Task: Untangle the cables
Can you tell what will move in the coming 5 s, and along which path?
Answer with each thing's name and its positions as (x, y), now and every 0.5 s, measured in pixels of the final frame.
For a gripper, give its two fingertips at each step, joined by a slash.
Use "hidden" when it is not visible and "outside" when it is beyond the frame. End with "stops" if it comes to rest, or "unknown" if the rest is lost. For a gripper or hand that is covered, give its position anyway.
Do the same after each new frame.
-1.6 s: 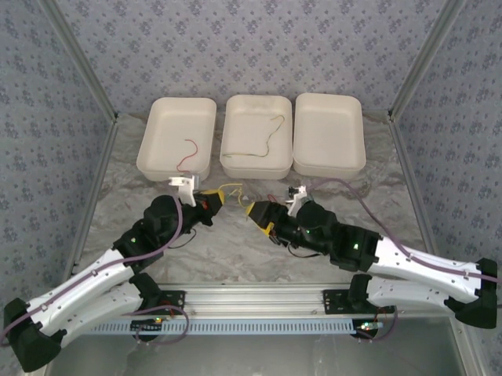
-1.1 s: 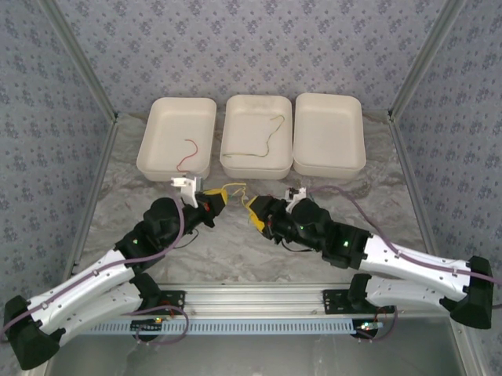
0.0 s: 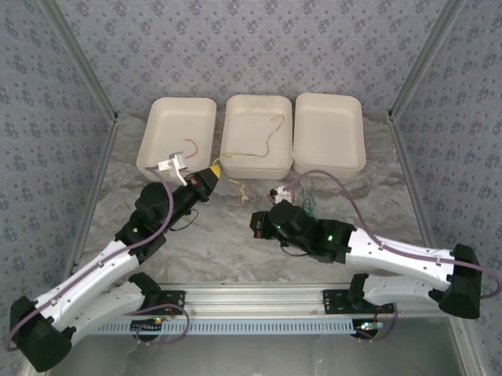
yellow-green cable: (233, 179) (224, 175) (215, 169) (209, 163) (213, 155) (219, 154) (223, 161) (227, 168) (231, 175) (235, 183) (238, 189)
robot's left gripper: (217, 167)/(217, 167) (208, 156)/(208, 156) (203, 149)/(203, 149) (198, 143)/(198, 143) (202, 137)/(202, 136) (201, 133)/(201, 133) (213, 139)/(213, 139) (214, 139)/(214, 139) (216, 147)/(216, 147) (215, 156)/(217, 152) (198, 158)/(211, 154)
robot's right gripper: (252, 219)/(252, 219) (243, 223)/(243, 223) (236, 224)/(237, 224) (231, 221)/(232, 221) (231, 223)/(235, 220) (251, 204)/(263, 196) (231, 193)/(242, 187) (231, 184)/(231, 184) (229, 196)/(230, 196) (237, 200)/(237, 200) (253, 207)/(253, 207)

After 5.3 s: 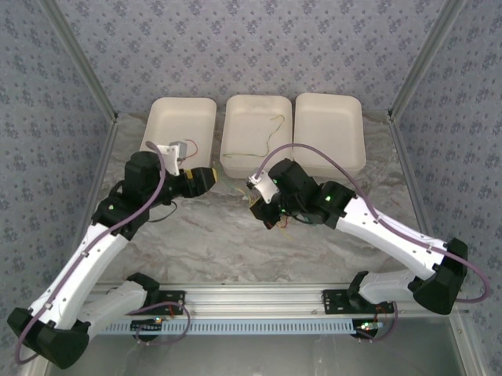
yellow-green cable: (241, 191) (239, 195) (234, 190) (233, 190) (260, 174) (260, 157) (261, 140) stops
robot's left gripper: (199, 174)/(214, 172) (212, 174)/(217, 174) (208, 163)/(209, 162) (208, 159)/(208, 159) (187, 152)/(196, 134) (202, 207)/(214, 197) (200, 216)/(211, 209) (208, 219)/(220, 213) (226, 229)/(236, 226) (234, 235)/(244, 232) (241, 231)/(252, 228)
robot's right gripper: (252, 209)/(253, 209) (250, 213)/(250, 213) (247, 210)/(247, 209) (245, 209)/(245, 208) (266, 192)/(266, 192) (274, 136)/(274, 136) (263, 125)/(267, 127) (280, 138)/(287, 141) (292, 212)/(303, 214) (313, 214)/(324, 219) (311, 217)/(323, 218)

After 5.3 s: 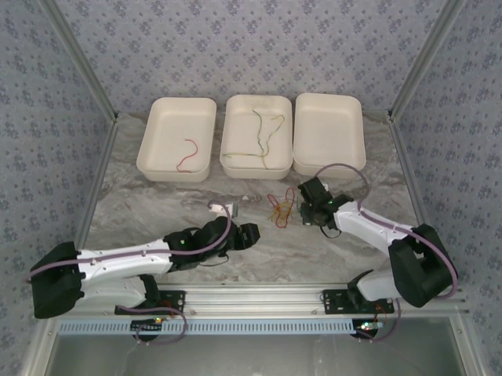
long yellow cable: (281, 210) (295, 204) (298, 202) (289, 204) (278, 193) (259, 182) (249, 179) (253, 179) (258, 178) (259, 177) (242, 185)
long red cable: (282, 207) (293, 201) (299, 200) (296, 203) (283, 212) (269, 225) (266, 229) stops
green cable: (308, 208) (308, 188) (304, 180) (296, 186) (293, 172) (293, 167) (304, 168) (321, 167) (357, 170) (352, 166) (343, 198)
robot's left gripper: (244, 232)/(257, 229) (268, 227)/(284, 225) (275, 213)/(292, 212) (268, 205)/(289, 211) (273, 189)/(273, 189) (221, 160)/(221, 160) (182, 169)/(182, 169) (173, 189)/(173, 189) (154, 201)/(155, 201) (165, 203)/(165, 203) (154, 190)/(154, 190)
robot's right gripper: (311, 214)/(315, 214) (324, 196)/(325, 196) (307, 188)/(308, 188) (300, 194)/(301, 194) (301, 178)/(301, 178) (302, 169)/(302, 169) (318, 171)/(319, 171) (343, 169)/(343, 169) (371, 172)/(372, 172) (363, 168)/(364, 168) (341, 206)/(341, 206)

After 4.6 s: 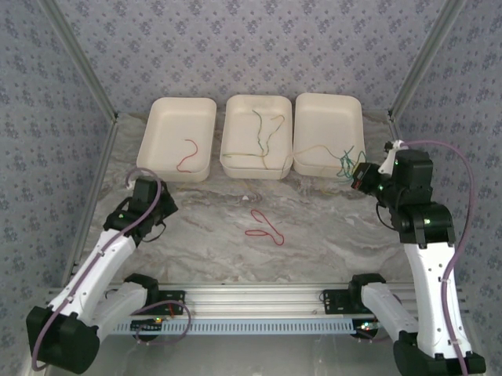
long yellow cable: (259, 177) (238, 187) (210, 173) (221, 178) (239, 186) (245, 190) (245, 188) (251, 176) (263, 141) (259, 128) (255, 126)
green cable: (348, 165) (342, 207) (333, 222) (329, 220) (326, 219) (327, 217) (324, 216) (319, 215) stops
robot's left gripper: (166, 202)/(166, 202) (144, 189)/(145, 189) (134, 159)/(134, 159) (155, 145)/(155, 145) (190, 165)/(190, 165) (191, 172)/(192, 172) (191, 172)/(191, 172) (190, 178)/(190, 177) (191, 161)/(192, 161) (218, 135)/(218, 135) (227, 132)/(227, 132)
robot's right gripper: (359, 169)/(359, 169) (342, 217)/(342, 218) (345, 216)/(345, 216) (333, 213)/(339, 216) (331, 207)/(339, 212) (309, 201)/(319, 204) (313, 210)/(321, 210) (317, 158)/(317, 158) (317, 122)/(317, 122) (296, 99)/(296, 99) (271, 97)/(272, 97)

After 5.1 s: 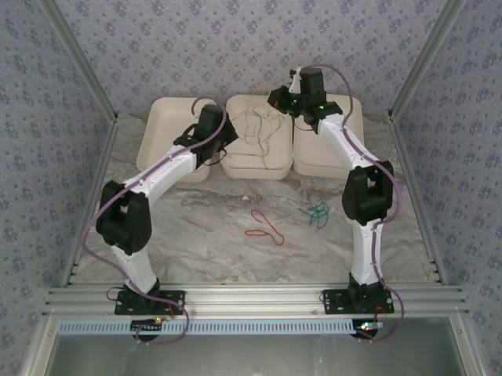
long yellow cable: (254, 125) (252, 135) (249, 143) stops
green cable: (316, 212) (316, 212) (316, 212) (316, 212) (316, 212) (316, 212) (312, 205) (306, 193) (300, 188) (298, 188) (294, 192)
robot's left gripper: (229, 131)/(230, 131) (235, 150)/(248, 141) (234, 141)/(249, 132) (255, 205)/(266, 203) (255, 222)/(265, 221) (249, 221)/(259, 219) (254, 225)/(265, 224) (252, 228)/(265, 225) (262, 224)/(274, 222) (269, 213)/(282, 213) (270, 210)/(287, 218)
robot's right gripper: (268, 98)/(269, 98) (263, 102)/(271, 106) (296, 111)/(304, 115) (328, 203)/(339, 209) (311, 206)/(321, 207) (306, 200)/(313, 198) (311, 199)/(311, 199) (311, 168)/(312, 168) (307, 162)/(308, 162) (305, 161)/(305, 161) (297, 166)/(297, 166)

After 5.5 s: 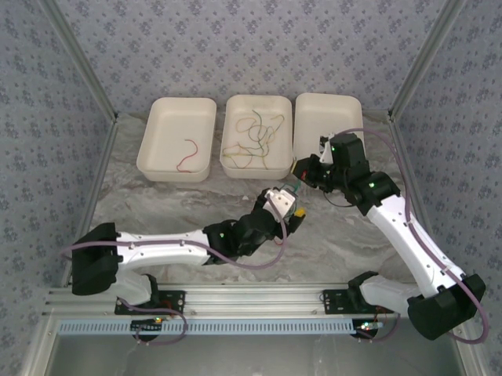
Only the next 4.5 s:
green cable: (289, 197) (276, 188) (264, 180) (256, 175) (256, 176) (256, 177) (240, 185) (243, 190) (250, 194) (272, 193)
robot's left gripper: (280, 193)/(300, 208) (283, 192)/(283, 192) (269, 196)/(270, 197) (220, 174)/(220, 174) (208, 170)/(208, 170) (197, 204)/(195, 188) (185, 215)/(188, 199) (203, 213)/(210, 196) (219, 216)/(226, 199) (256, 207)/(263, 187)
robot's right gripper: (293, 170)/(294, 170) (305, 158)/(305, 158) (327, 147)/(327, 147) (304, 165)/(304, 165) (300, 164)/(301, 165) (281, 131)/(282, 131) (262, 136)/(263, 136) (246, 161)/(246, 161) (252, 164)/(253, 164) (272, 158)/(273, 158)

